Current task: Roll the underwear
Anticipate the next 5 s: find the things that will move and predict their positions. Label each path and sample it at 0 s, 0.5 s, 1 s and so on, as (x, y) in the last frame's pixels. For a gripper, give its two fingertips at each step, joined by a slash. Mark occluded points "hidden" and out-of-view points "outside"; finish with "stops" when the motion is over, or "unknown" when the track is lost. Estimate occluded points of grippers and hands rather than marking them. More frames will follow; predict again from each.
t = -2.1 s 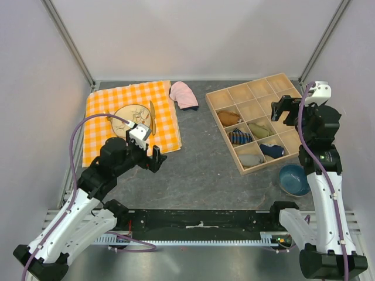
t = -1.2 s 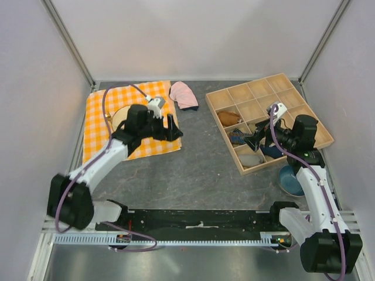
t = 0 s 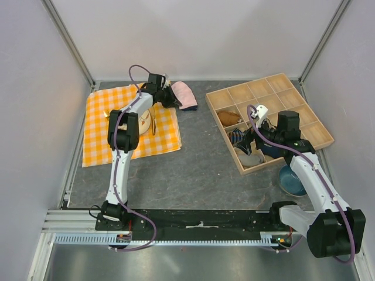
pink underwear with navy trim: (184, 96) (183, 102) (183, 158) (189, 174) (192, 168) (193, 169) (195, 170) (199, 171) (201, 180) (199, 186) (199, 186)
robot's left gripper: (181, 105)/(181, 105) (184, 99)/(184, 99) (180, 151)/(180, 151) (192, 163)/(198, 162) (175, 151)/(182, 154) (178, 172)/(185, 175) (181, 175)/(182, 175) (181, 183)/(181, 183) (179, 207)/(179, 207) (179, 202)/(183, 203) (186, 168)/(194, 176)
robot's right gripper: (235, 144)/(246, 131) (234, 144)/(245, 130) (230, 154)/(237, 135) (228, 162)/(231, 143) (211, 179)/(209, 160) (198, 182)/(195, 162) (198, 173)/(198, 173) (212, 147)/(212, 147) (215, 153)/(219, 145) (207, 176)/(207, 162) (211, 170)/(211, 158)

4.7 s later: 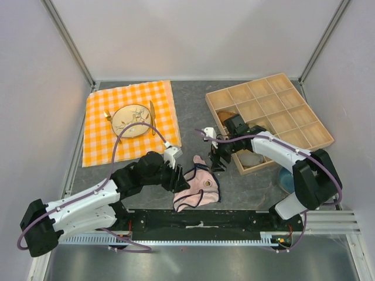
pink underwear with navy trim: (199, 186) (199, 186) (199, 186) (199, 186) (199, 186) (199, 186) (199, 186) (198, 185) (197, 184) (193, 180) (188, 175)
robot's left gripper: (184, 182)/(190, 186) (187, 163)/(193, 174) (195, 164)/(194, 172) (199, 163)/(199, 167) (198, 165)/(198, 165) (196, 162)/(196, 172) (202, 158)/(202, 169) (204, 154)/(204, 164) (202, 158)/(202, 158) (192, 149)/(192, 149) (183, 148)/(183, 148)
robot's right gripper: (209, 171)/(210, 158) (213, 170)/(213, 157) (215, 170)/(215, 157) (216, 170)/(216, 157) (217, 171)/(216, 157) (217, 171)/(216, 158) (218, 172)/(217, 159) (218, 172)/(217, 158) (219, 171)/(218, 157) (206, 173)/(207, 160) (203, 173)/(204, 161)

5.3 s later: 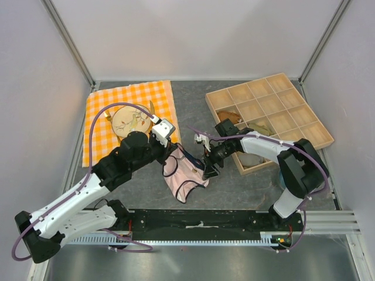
pink underwear with navy trim: (185, 173) (185, 167) (187, 166) (192, 187) (199, 176) (199, 176) (199, 176) (198, 176) (191, 172) (192, 172) (196, 172)
robot's left gripper: (177, 145)/(177, 145) (172, 147)/(172, 147) (159, 152)/(159, 152) (164, 167)/(164, 167) (160, 147)/(170, 148) (162, 162)/(171, 163) (165, 165)/(174, 164) (168, 162)/(168, 162) (161, 155)/(161, 155) (175, 153)/(175, 153) (198, 151)/(198, 151)
robot's right gripper: (203, 178)/(204, 168) (203, 174)/(203, 174) (212, 154)/(212, 154) (212, 170)/(212, 170) (215, 151)/(222, 135) (213, 173)/(212, 159) stops

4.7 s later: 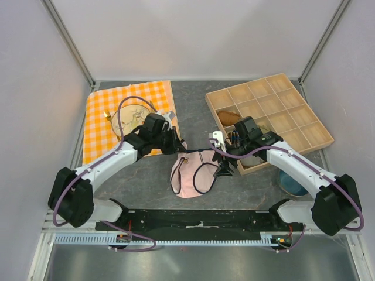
pink underwear with navy trim: (194, 172) (198, 172) (200, 173) (200, 173) (200, 173) (200, 173) (200, 173) (200, 173) (200, 173) (200, 174) (202, 175)
robot's left gripper: (186, 151)/(186, 151) (204, 152)/(204, 152) (211, 156)/(211, 156) (212, 153)/(218, 151) (188, 166)/(189, 166) (184, 177)/(184, 177) (192, 190)/(192, 190) (193, 192)/(194, 192) (173, 179)/(185, 183) (168, 186)/(180, 189) (167, 187)/(179, 189)
robot's right gripper: (213, 175)/(212, 161) (214, 175)/(212, 160) (214, 175)/(213, 160) (215, 177)/(213, 161) (211, 160)/(212, 153) (208, 153)/(208, 153) (210, 154)/(211, 153) (212, 157)/(214, 154) (199, 148)/(201, 138) (199, 157)/(200, 151) (215, 162)/(215, 162)

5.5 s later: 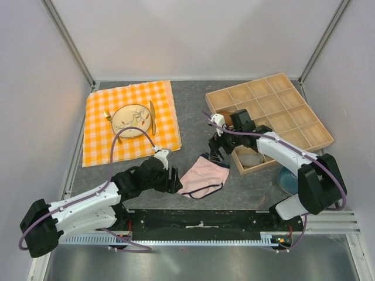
pink underwear with navy trim: (205, 177) (204, 177) (204, 177) (204, 177) (203, 177) (201, 178) (200, 179) (198, 179) stops
robot's left gripper: (169, 182)/(181, 185) (167, 179)/(179, 182) (164, 179)/(177, 182) (164, 180)/(176, 183) (167, 180)/(179, 183) (198, 172)/(200, 173) (202, 183)/(202, 183) (201, 181)/(201, 182) (200, 181)/(200, 181) (193, 190)/(193, 190) (189, 182)/(192, 183)
robot's right gripper: (210, 158)/(218, 146) (230, 186)/(217, 172) (231, 186)/(218, 176) (230, 185)/(221, 178) (224, 181)/(224, 180) (221, 179)/(221, 179) (219, 180)/(219, 180) (216, 177)/(216, 177) (216, 178)/(216, 178) (215, 176)/(215, 176) (212, 177)/(212, 177)

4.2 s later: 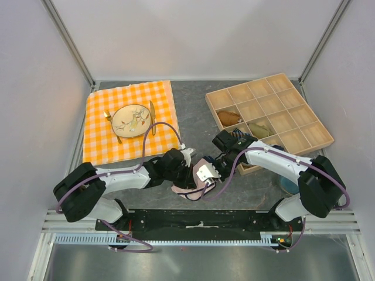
pink underwear with navy trim: (197, 180) (196, 180) (195, 181) (194, 181) (193, 181) (192, 181) (191, 180) (189, 179) (188, 177) (193, 175) (196, 174)
robot's left gripper: (196, 187)/(196, 187) (192, 190)/(192, 190) (190, 174)/(193, 175) (205, 174)/(205, 174) (198, 169)/(200, 170) (182, 174)/(185, 174) (174, 182)/(177, 183) (176, 186)/(178, 187) (175, 188)/(178, 188) (178, 187)/(180, 187) (179, 185)/(181, 185)
robot's right gripper: (216, 178)/(216, 178) (212, 175)/(212, 175) (211, 177)/(211, 177) (210, 175)/(210, 175) (206, 172)/(206, 172) (202, 172)/(202, 172) (196, 169)/(196, 168) (191, 166)/(190, 163) (186, 165)/(185, 160) (179, 162)/(179, 156) (178, 155)/(178, 148)

